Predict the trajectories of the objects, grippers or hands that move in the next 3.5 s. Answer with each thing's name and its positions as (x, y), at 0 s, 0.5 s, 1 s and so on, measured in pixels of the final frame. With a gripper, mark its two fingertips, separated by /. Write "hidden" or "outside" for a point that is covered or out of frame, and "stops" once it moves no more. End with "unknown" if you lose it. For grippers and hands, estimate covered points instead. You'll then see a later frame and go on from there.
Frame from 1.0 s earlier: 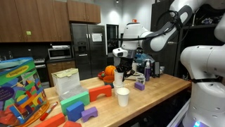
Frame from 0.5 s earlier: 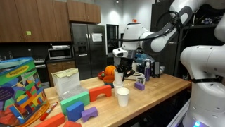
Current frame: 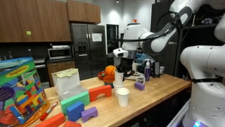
white paper cup: (119, 78) (119, 86) stops
gripper: (123, 80)/(123, 81) (121, 80)/(126, 82) (119, 77)/(129, 82) (119, 78)/(131, 82) (121, 80)/(134, 83) (122, 85)/(136, 87) (123, 88)/(137, 90) (123, 89)/(137, 91)

